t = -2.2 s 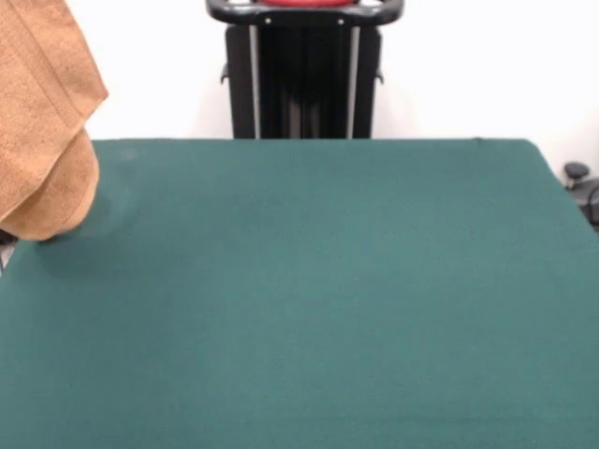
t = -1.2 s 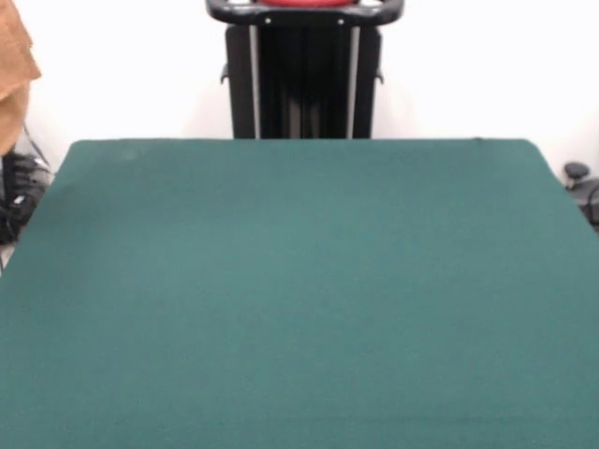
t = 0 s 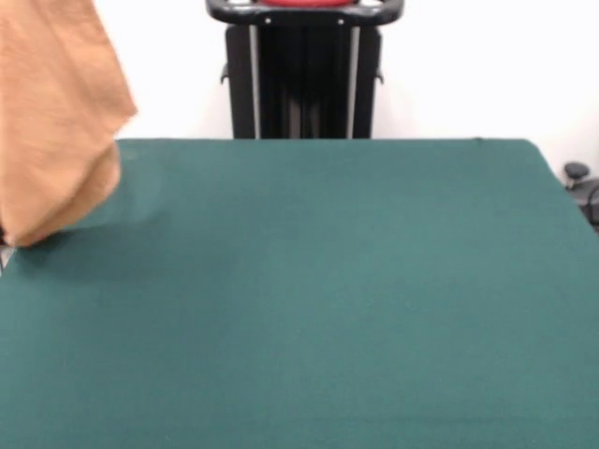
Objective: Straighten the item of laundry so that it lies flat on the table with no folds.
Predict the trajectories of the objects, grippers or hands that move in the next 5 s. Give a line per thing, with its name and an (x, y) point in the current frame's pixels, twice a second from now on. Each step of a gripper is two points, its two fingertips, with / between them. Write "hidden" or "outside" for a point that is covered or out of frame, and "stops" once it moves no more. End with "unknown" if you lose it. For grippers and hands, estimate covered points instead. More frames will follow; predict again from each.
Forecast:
orange towel: (58, 122) (101, 131) (157, 142) (170, 158) (186, 189) (200, 221) stops

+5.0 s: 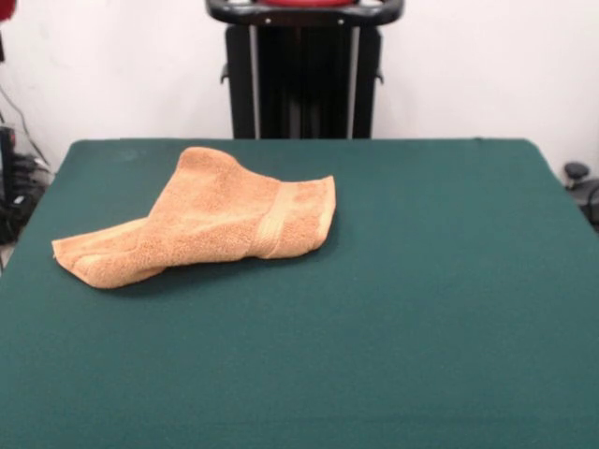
red and black robot gripper: (0, 53)/(2, 61) (14, 90)/(38, 98) (45, 112)/(75, 119) (70, 122)/(103, 128) (95, 132)/(130, 137) (123, 144)/(159, 149) (145, 154)/(180, 159) (158, 158)/(193, 163) (171, 158)/(205, 162) (177, 155)/(212, 159) (182, 149)/(202, 152)

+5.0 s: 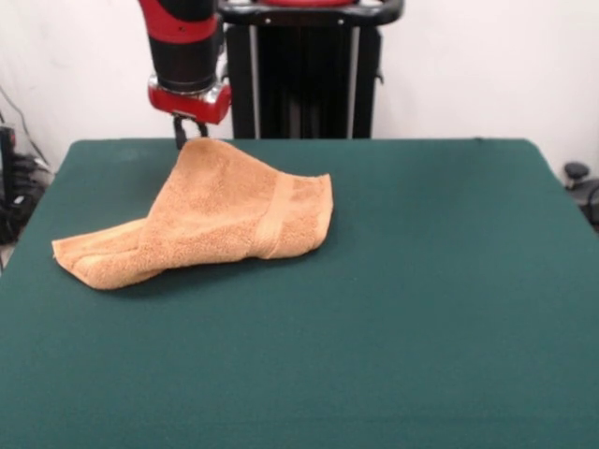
orange towel: (201, 218) (201, 218) (199, 216) (197, 209) (191, 200) (181, 194) (174, 175) (151, 130) (101, 98) (89, 105) (87, 113)
red and black robot gripper: (182, 149)/(204, 152) (180, 149)/(191, 151) (174, 141)/(185, 143) (164, 117)/(176, 119) (141, 96)/(153, 99) (116, 85)/(130, 88) (106, 55)/(121, 58) (103, 9)/(118, 12) outside outside outside

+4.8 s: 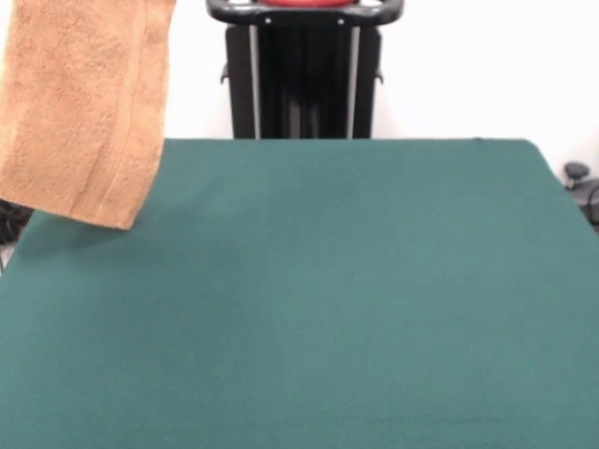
orange towel: (81, 108) (94, 118) (97, 124) (120, 180) (127, 205) (129, 215) stops
red and black robot gripper: outside outside outside outside outside outside (7, 22)/(42, 41) (4, 55)/(39, 73) (15, 95)/(51, 112) (43, 116)/(82, 132) (53, 146)/(91, 162)

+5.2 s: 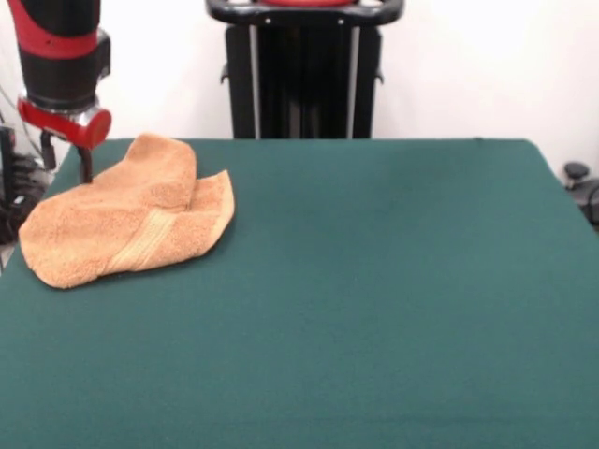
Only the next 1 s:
red and black robot gripper: (51, 168)/(87, 183) (74, 184)/(111, 197) (103, 189)/(142, 202)

